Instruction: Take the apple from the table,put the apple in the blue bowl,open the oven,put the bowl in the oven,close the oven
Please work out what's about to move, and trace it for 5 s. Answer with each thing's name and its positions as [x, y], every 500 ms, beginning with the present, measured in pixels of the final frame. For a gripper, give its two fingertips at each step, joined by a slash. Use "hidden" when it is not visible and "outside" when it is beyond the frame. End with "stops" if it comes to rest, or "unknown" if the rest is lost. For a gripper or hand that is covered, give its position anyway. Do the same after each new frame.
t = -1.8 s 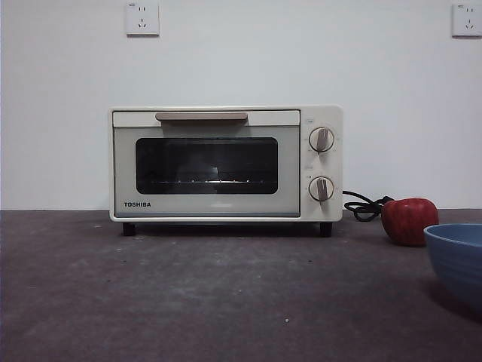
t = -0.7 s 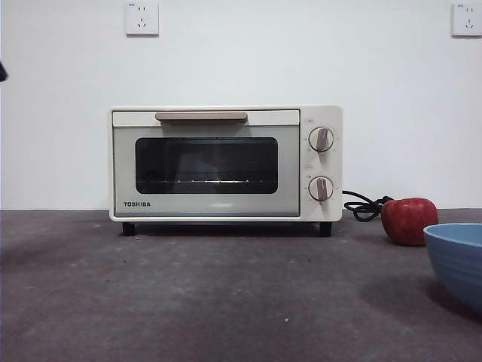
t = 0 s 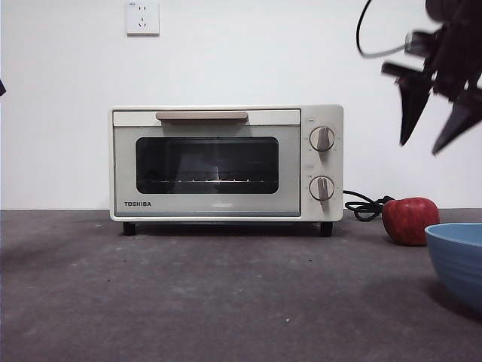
red apple: [410, 222] [410, 222] [411, 222] [420, 200] [444, 138] [479, 197] [478, 236] [478, 251] stops
left gripper: [4, 93]/[4, 91] [4, 94]/[4, 92] [4, 94]/[4, 93] [4, 94]/[4, 93] [4, 95]/[4, 93] [9, 92]/[9, 91] [38, 82]/[38, 80] [111, 76]/[111, 74] [188, 96]/[188, 93] [189, 111]/[190, 110] [182, 128]/[183, 126]
right gripper: [401, 145]/[434, 154] [387, 182]/[435, 189] [378, 213]/[437, 217] [390, 195]/[448, 194] [414, 131]/[472, 129] [466, 183]/[480, 183] [460, 219]/[480, 219] [441, 204]/[480, 209] [436, 134]/[467, 153] [465, 77]/[471, 82] [468, 74]/[473, 79]

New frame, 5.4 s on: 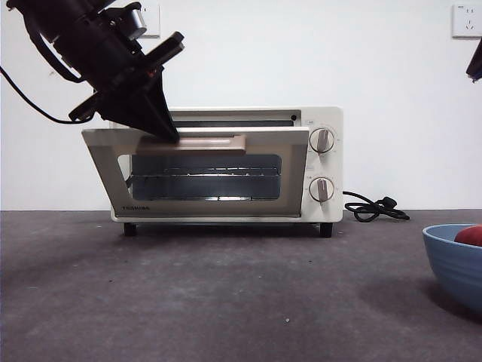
red apple: [478, 252] [478, 252] [478, 252] [478, 252] [478, 252] [474, 245] [437, 192] [251, 164] [233, 158] [244, 157] [242, 159]
blue bowl: [465, 265] [465, 265] [465, 265] [465, 265] [465, 265] [463, 262] [431, 204] [251, 173] [232, 164] [242, 164] [242, 166]
cream oven door with glass window: [200, 172] [193, 207] [190, 222] stops
left gripper: [175, 142]/[177, 140] [169, 209]/[172, 207] [160, 209]/[162, 206] [136, 149]/[139, 146] [104, 71]/[108, 68] [101, 73]/[105, 70] [88, 77]/[93, 74] [68, 46]/[74, 42] [56, 31]/[61, 27] [46, 36]/[53, 33] [35, 42]/[42, 38]
right gripper: [469, 75]/[474, 81] outside outside outside outside outside outside [297, 170]/[300, 174] [269, 161]/[272, 164] [276, 160]/[280, 162] [270, 156]/[288, 161]

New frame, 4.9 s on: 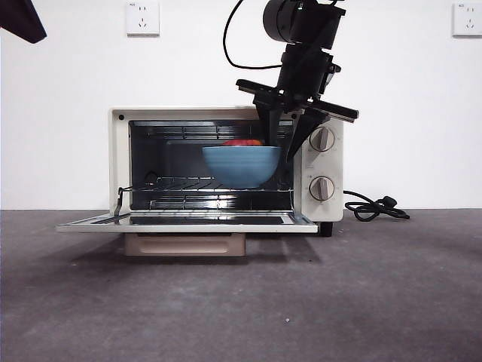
cream oven door with glass window: [190, 225] [190, 225] [190, 225] [190, 225] [190, 225] [190, 225] [190, 225] [190, 225] [192, 214] [201, 172] [207, 164]
left gripper: [36, 41]/[43, 38] [32, 43]/[38, 39] [29, 46]/[36, 42] [27, 66]/[33, 63] [34, 116]/[38, 112] [41, 192]/[44, 189] [40, 245]/[43, 242] [59, 249]/[62, 246] [71, 230]/[74, 228] [106, 162]/[107, 160] [121, 96]/[122, 95]
right gripper: [270, 156]/[288, 161] [266, 153]/[288, 158] [270, 126]/[294, 130] [280, 79]/[304, 84] outside outside outside outside outside outside outside

